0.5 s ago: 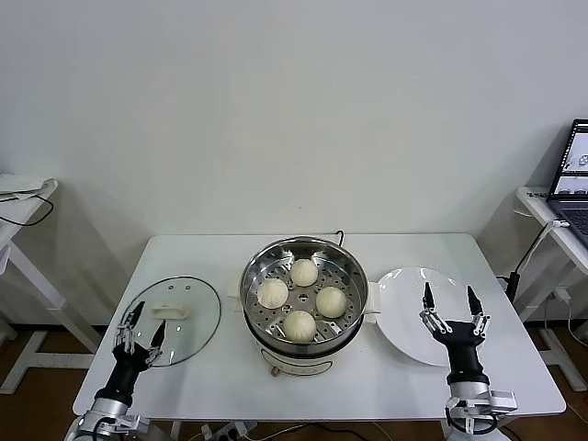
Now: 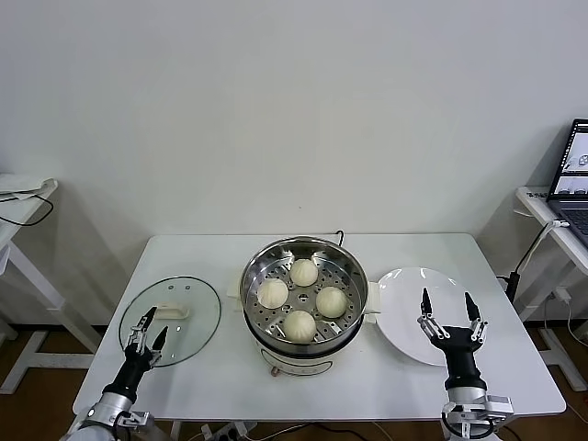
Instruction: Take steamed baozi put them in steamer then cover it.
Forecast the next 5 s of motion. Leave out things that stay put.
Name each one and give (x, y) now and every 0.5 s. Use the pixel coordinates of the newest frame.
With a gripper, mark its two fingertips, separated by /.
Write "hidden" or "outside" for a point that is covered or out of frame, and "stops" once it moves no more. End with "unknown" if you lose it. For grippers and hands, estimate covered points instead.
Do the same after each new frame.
glass lid with cream handle: (170, 321) (170, 321) (170, 321) (170, 321) (170, 321) (167, 317) (141, 300) (151, 286) (198, 279) (232, 280) (262, 282)
robot's left gripper: (154, 308)/(167, 328) (161, 298)/(170, 318) (164, 290)/(172, 309) (164, 281)/(172, 301) (167, 282)/(173, 297) (170, 288)/(171, 292) (147, 270)/(148, 273) (132, 244)/(134, 247) (189, 239)/(190, 243) (239, 235)/(240, 239) (277, 242)/(277, 246)
robot's right gripper: (471, 294)/(430, 289) (471, 296)/(430, 291) (469, 298)/(428, 293) (465, 300)/(424, 297) (463, 302)/(422, 299) (463, 301)/(422, 298) (466, 297)/(425, 294) (465, 293)/(425, 290) (470, 296)/(430, 292) (473, 300)/(433, 295) (472, 302)/(432, 298)

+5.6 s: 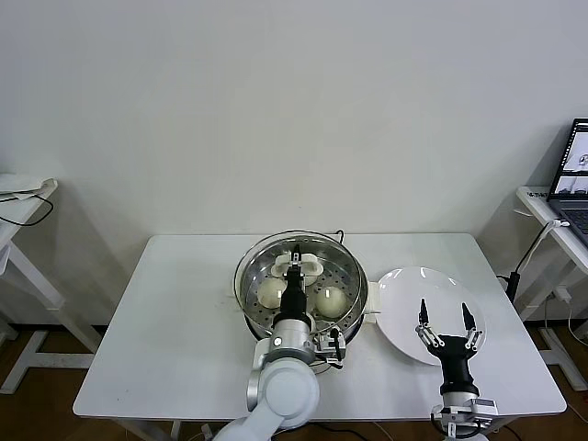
robot's left gripper: (295, 244)/(295, 247) (305, 246)/(305, 250) (307, 247)/(307, 251) (305, 249)/(305, 253) (305, 252)/(305, 256) (306, 252)/(306, 257) (304, 247)/(303, 266) (283, 245)/(286, 272) (196, 238)/(227, 264) (149, 265)/(194, 279) (141, 280)/(188, 290)
robot's right gripper: (468, 304)/(428, 300) (466, 306)/(427, 302) (466, 306)/(427, 303) (465, 306)/(425, 302) (464, 306)/(425, 302) (463, 306)/(424, 302) (465, 306)/(426, 303) (463, 305)/(425, 303) (472, 301)/(432, 299) (481, 289)/(440, 286) (478, 282)/(437, 280)

